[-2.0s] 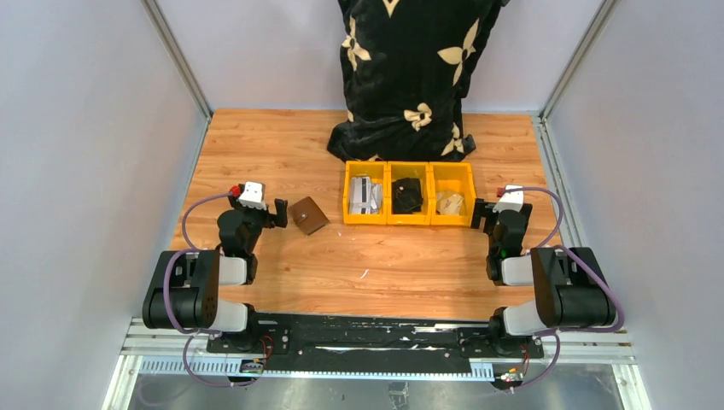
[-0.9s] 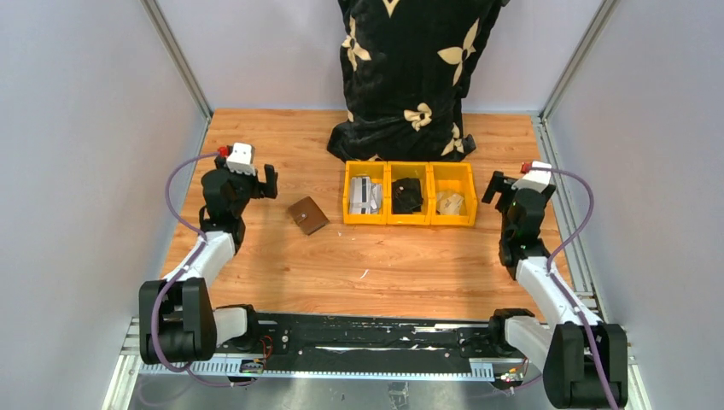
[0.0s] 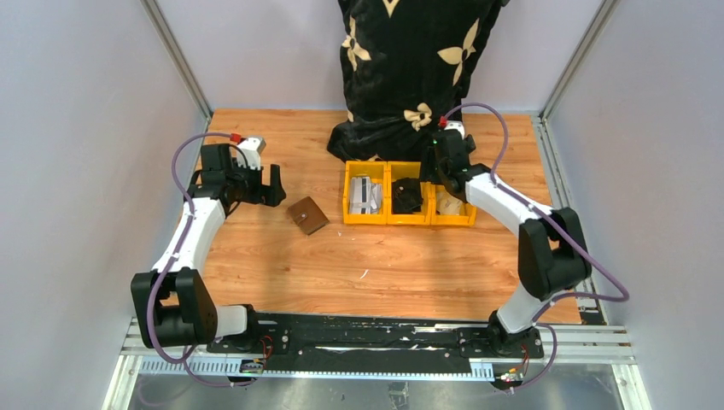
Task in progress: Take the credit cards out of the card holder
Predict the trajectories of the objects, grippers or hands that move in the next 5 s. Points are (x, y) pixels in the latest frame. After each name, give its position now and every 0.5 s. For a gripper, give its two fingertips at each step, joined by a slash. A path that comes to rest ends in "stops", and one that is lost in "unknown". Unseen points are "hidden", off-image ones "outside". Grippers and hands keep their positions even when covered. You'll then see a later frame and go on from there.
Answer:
brown leather card holder: (308, 215) (308, 215) (308, 215) (308, 215) (308, 215) (308, 215) hidden hidden (301, 208) (293, 202) (293, 200)
yellow three-compartment bin: (409, 194) (409, 194) (416, 209) stops
robot's left gripper: (256, 188)/(284, 193) (258, 194)/(285, 202) (262, 195)/(288, 203) (257, 189)/(284, 195) (238, 193)/(266, 194) (242, 195)/(268, 198) (243, 196)/(269, 199) (244, 194)/(270, 200) (260, 194)/(280, 199) (275, 195)/(286, 197) (282, 194)/(282, 194)
robot's right gripper: (424, 172)/(443, 173) (428, 181)/(434, 181) (435, 197)/(441, 197) (380, 181)/(409, 177) (298, 217)/(322, 200) (297, 225)/(320, 207) (297, 229)/(319, 211) (305, 238)/(322, 222) (300, 221)/(316, 206) (289, 218)/(303, 201) (284, 219)/(305, 194)

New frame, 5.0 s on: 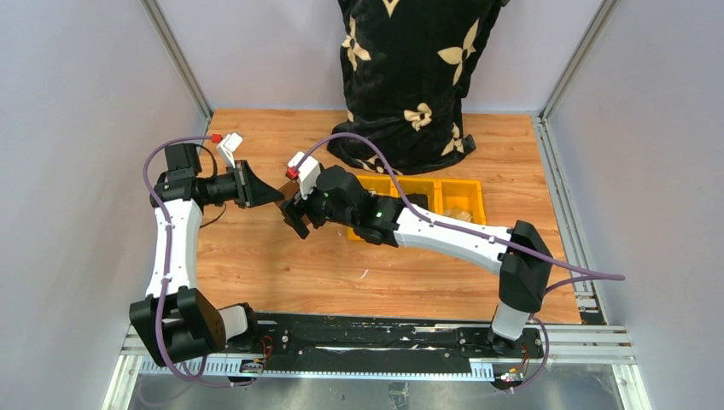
brown leather card holder: (293, 200) (295, 190) (296, 187) (298, 190) (313, 204) (332, 228) (337, 235) (335, 232) (330, 244) (329, 254) (327, 230)
robot's left gripper: (282, 194)/(282, 194) (278, 178)/(279, 178) (280, 177)/(280, 177) (276, 180)/(285, 180) (299, 201)/(313, 217) (318, 230)/(323, 241) (319, 243)/(319, 244) (317, 238)/(323, 257) (320, 246)/(322, 259) (320, 257)/(320, 258) (319, 236)/(319, 237)
robot's right gripper: (284, 219)/(305, 194) (321, 202)/(341, 200) (307, 190)/(314, 195) (305, 200)/(305, 200) (324, 203)/(324, 203) (348, 229)/(349, 228) (347, 236)/(348, 233) (336, 228)/(336, 227) (328, 246)/(328, 244) (322, 251)/(324, 242) (335, 234)/(337, 221)

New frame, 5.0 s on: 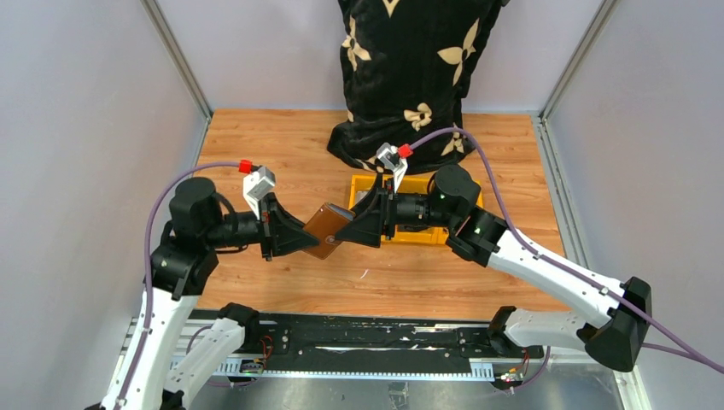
brown leather card holder: (327, 230) (326, 222) (324, 231) (321, 236) (318, 239) (318, 220) stops
robot's left gripper: (319, 237)/(319, 238) (320, 228)/(320, 230) (313, 222)/(319, 240) (315, 234)/(318, 244) (315, 237)/(316, 239) (314, 218)/(315, 219) stops
robot's right gripper: (335, 234)/(338, 221) (329, 223)/(329, 220) (325, 230)/(326, 227) (322, 245)/(324, 242) (321, 236)/(329, 227) (328, 229)/(348, 210) (320, 219)/(333, 207) (318, 216)/(331, 204) (323, 215)/(323, 215) (330, 211)/(330, 211) (352, 209)/(367, 198)

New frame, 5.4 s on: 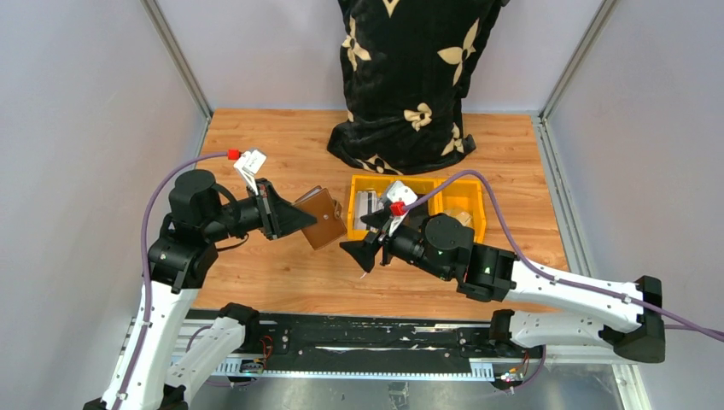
brown leather card holder: (321, 217) (322, 219) (322, 220) (323, 220) (321, 229) (321, 231) (329, 233) (336, 236) (333, 242) (323, 254) (316, 270)
robot's left gripper: (314, 217)/(315, 217) (316, 220)/(317, 220) (316, 218)/(316, 219) (316, 219)/(316, 220) (315, 228)/(315, 229) (315, 230)/(315, 231) (314, 230)/(314, 232) (311, 230)/(315, 252) (289, 216)/(305, 252) (295, 223)/(308, 263) (306, 243)/(308, 270)
robot's right gripper: (340, 241)/(359, 217) (327, 234)/(342, 211) (337, 218)/(347, 201) (338, 209)/(341, 203) (350, 193)/(351, 191) (337, 203)/(339, 198) (339, 201)/(339, 201) (342, 192)/(342, 192) (323, 217)/(323, 217) (310, 237)/(310, 237) (302, 245)/(302, 245)

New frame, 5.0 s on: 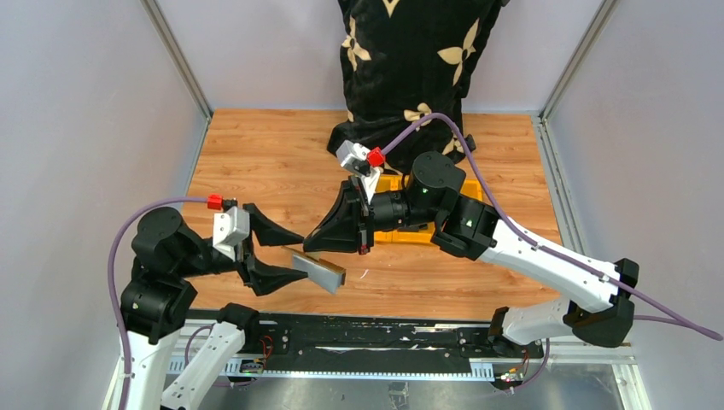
brown leather card holder: (316, 270) (319, 267) (321, 250) (325, 240) (329, 230) (332, 218) (335, 209) (336, 218) (337, 224) (336, 220) (330, 217)
robot's left gripper: (305, 239)/(308, 271) (310, 259)/(310, 259) (311, 239)/(311, 239) (315, 231)/(315, 231) (319, 220)/(319, 220) (324, 207)/(324, 207) (327, 205)/(327, 205) (329, 211)/(329, 211) (327, 210)/(326, 218) (309, 212)/(309, 243) (310, 208)/(313, 223)
robot's right gripper: (303, 246)/(303, 246) (300, 246)/(298, 232) (363, 275)/(360, 246) (354, 270)/(352, 251) (353, 265)/(352, 253) (353, 236)/(354, 233) (347, 227)/(348, 218) (344, 215)/(344, 202) (341, 209)/(341, 209) (343, 206)/(343, 206) (330, 209)/(330, 209)

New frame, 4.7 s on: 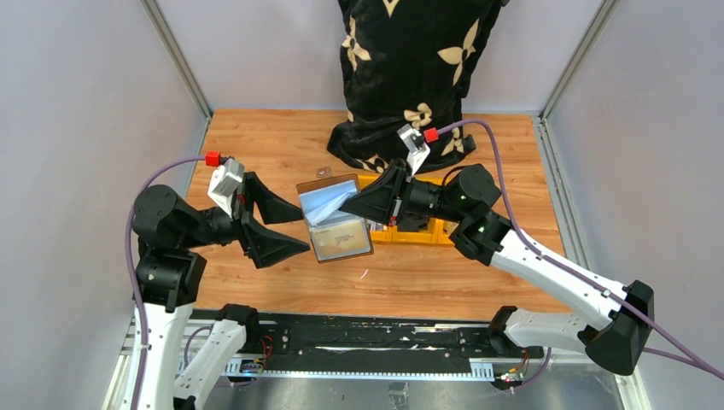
brown leather card holder: (335, 219) (326, 215) (323, 207) (324, 194) (325, 191) (324, 194) (325, 205) (326, 215) (332, 228) (332, 234) (328, 244)
robot's left gripper: (308, 213)/(310, 242) (312, 211)/(313, 214) (313, 194)/(313, 194) (313, 189)/(313, 189) (313, 190)/(313, 190) (313, 192)/(313, 192) (313, 203)/(313, 203) (314, 209)/(314, 211) (293, 176)/(305, 199) (308, 207)/(312, 229) (315, 235)/(315, 240)
robot's right gripper: (339, 204)/(339, 204) (326, 208)/(326, 207) (345, 234)/(343, 226) (352, 230)/(352, 225) (350, 224)/(350, 221) (344, 215)/(346, 208) (332, 210)/(333, 197) (328, 203)/(328, 202) (337, 214)/(336, 213) (328, 224)/(327, 223) (316, 236)/(316, 236)

